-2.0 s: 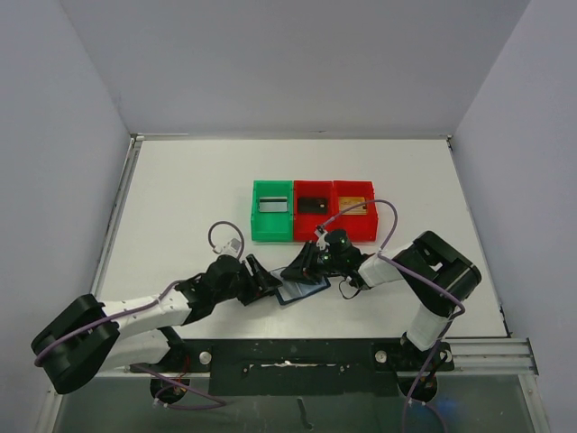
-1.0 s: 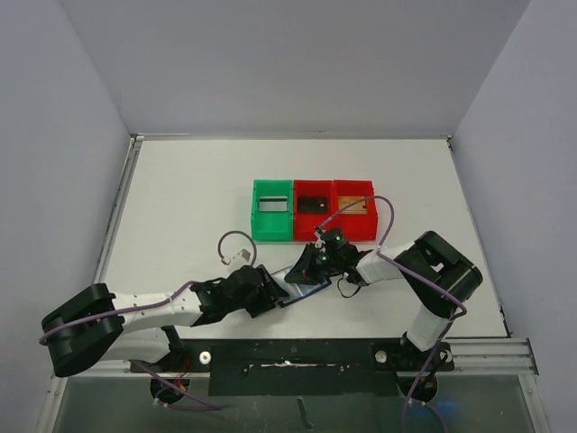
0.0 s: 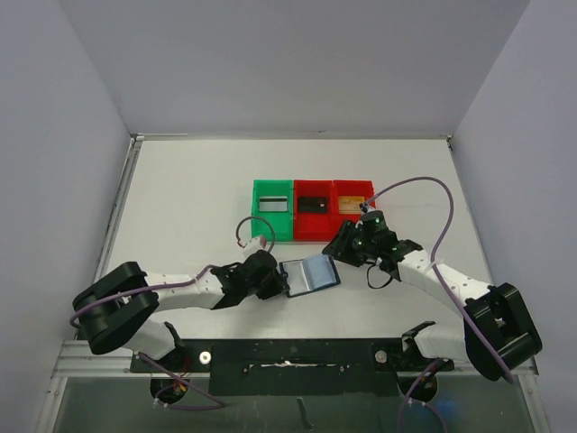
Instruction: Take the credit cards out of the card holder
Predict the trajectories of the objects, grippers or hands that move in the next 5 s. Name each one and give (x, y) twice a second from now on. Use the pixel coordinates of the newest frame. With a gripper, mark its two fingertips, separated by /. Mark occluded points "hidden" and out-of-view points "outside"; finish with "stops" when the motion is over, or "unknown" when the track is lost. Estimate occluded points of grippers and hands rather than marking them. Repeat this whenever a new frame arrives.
robot's right gripper: (323, 252)/(331, 256) (323, 266)/(333, 270) (319, 271)/(328, 275) (319, 274)/(330, 278) (317, 278)/(321, 279) (313, 274)/(318, 275) (315, 269)/(330, 273) (314, 277)/(327, 280) (317, 279)/(322, 280) (310, 272)/(316, 273) (300, 273)/(304, 274)

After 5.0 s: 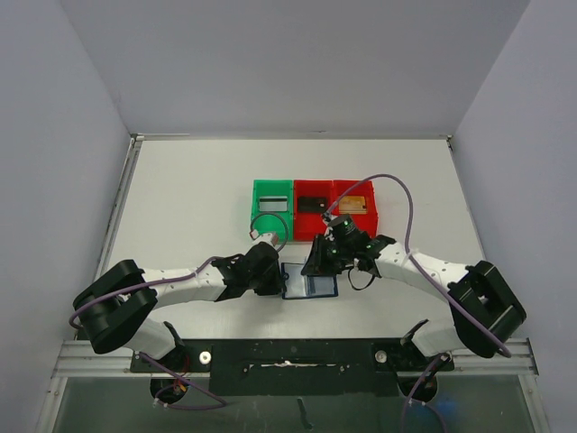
robot's left gripper: (286, 289)/(286, 289) (287, 288)/(287, 288) (277, 293)/(282, 292) (275, 287)/(288, 285) (285, 287)/(294, 286) (292, 284)/(292, 284) (286, 290)/(292, 290) stops
robot's right gripper: (302, 274)/(305, 274) (289, 273)/(300, 276) (287, 274)/(300, 278) (292, 267)/(303, 270) (317, 266)/(328, 270) (320, 272)/(331, 276) (320, 280)/(330, 284) (318, 281)/(324, 284) (319, 279)/(319, 279) (307, 273)/(311, 274) (298, 273)/(304, 276)

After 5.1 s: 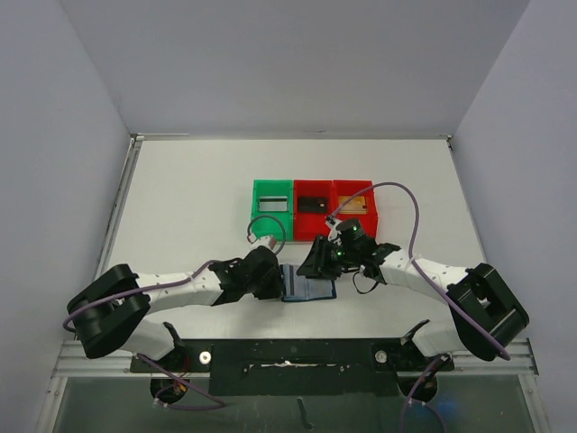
robot's right gripper: (298, 273)/(304, 275) (300, 274)/(307, 277) (299, 277)/(304, 279) (302, 283)/(302, 283) (306, 278)/(306, 278) (310, 280)/(310, 280) (311, 281)/(311, 281) (310, 281)/(310, 281) (306, 281)/(309, 283) stops

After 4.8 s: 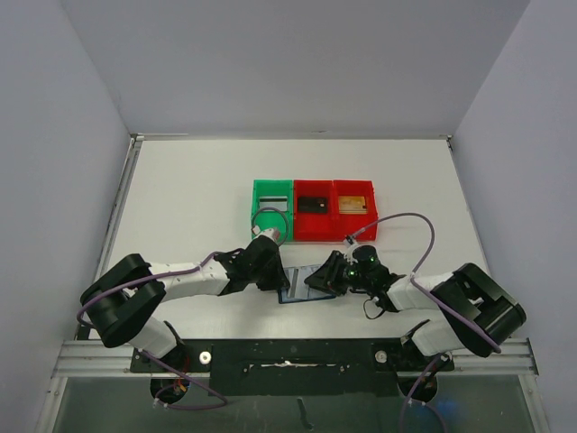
silver card with black stripe: (301, 282) (300, 282) (301, 282) (302, 282) (309, 274) (316, 262) (308, 244) (291, 219) (275, 201) (267, 202) (269, 205)
robot's left gripper: (290, 285)/(290, 285) (290, 285)/(290, 285) (291, 285)/(291, 285) (292, 285)/(292, 285) (292, 285)/(292, 285) (291, 285)/(292, 285) (269, 269)/(280, 266) (207, 230)/(228, 222) (168, 230)/(191, 222) (164, 236)/(187, 227) (158, 234)/(181, 224)
robot's right gripper: (305, 282)/(309, 285) (303, 283)/(307, 286) (305, 287)/(308, 289) (302, 285)/(305, 287) (308, 277)/(308, 277) (317, 269)/(317, 269) (314, 249)/(314, 249) (300, 223)/(300, 223) (283, 197)/(283, 197) (276, 200)/(276, 200) (273, 196)/(273, 196)

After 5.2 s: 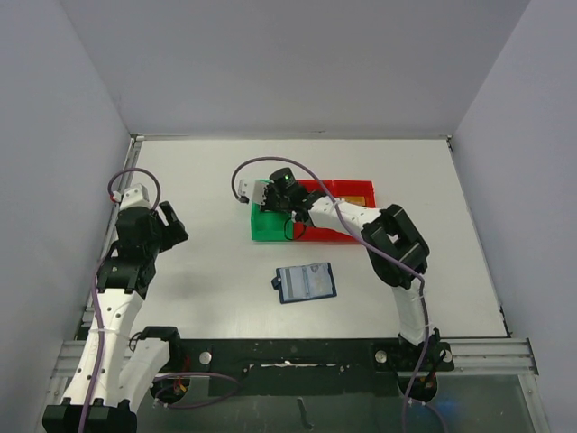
robot's right gripper: (272, 194)/(272, 194) (274, 202)/(275, 197) (268, 197)/(273, 188) (262, 203)/(266, 201) (264, 213)/(269, 211) (268, 211)/(276, 209) (267, 213)/(276, 211) (264, 216)/(272, 214) (269, 208)/(276, 206) (268, 204)/(276, 201) (265, 212)/(270, 212)

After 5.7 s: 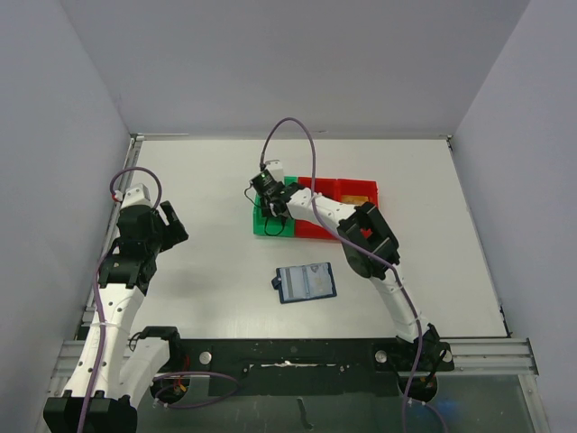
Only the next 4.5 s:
robot's left gripper: (158, 235)/(181, 225) (158, 235)/(181, 225) (160, 235)/(183, 226) (160, 236)/(183, 226) (154, 236)/(176, 225) (156, 234)/(177, 224) (158, 232)/(180, 223) (166, 229)/(187, 222) (241, 252)/(258, 252) (273, 283)/(286, 282)
robot's right gripper: (269, 209)/(274, 208) (266, 204)/(276, 201) (263, 193)/(279, 189) (278, 264)/(297, 260) (279, 277)/(298, 273) (281, 281)/(296, 277) (281, 279)/(300, 274) (282, 282)/(297, 277) (285, 278)/(297, 277) (287, 277)/(298, 277)

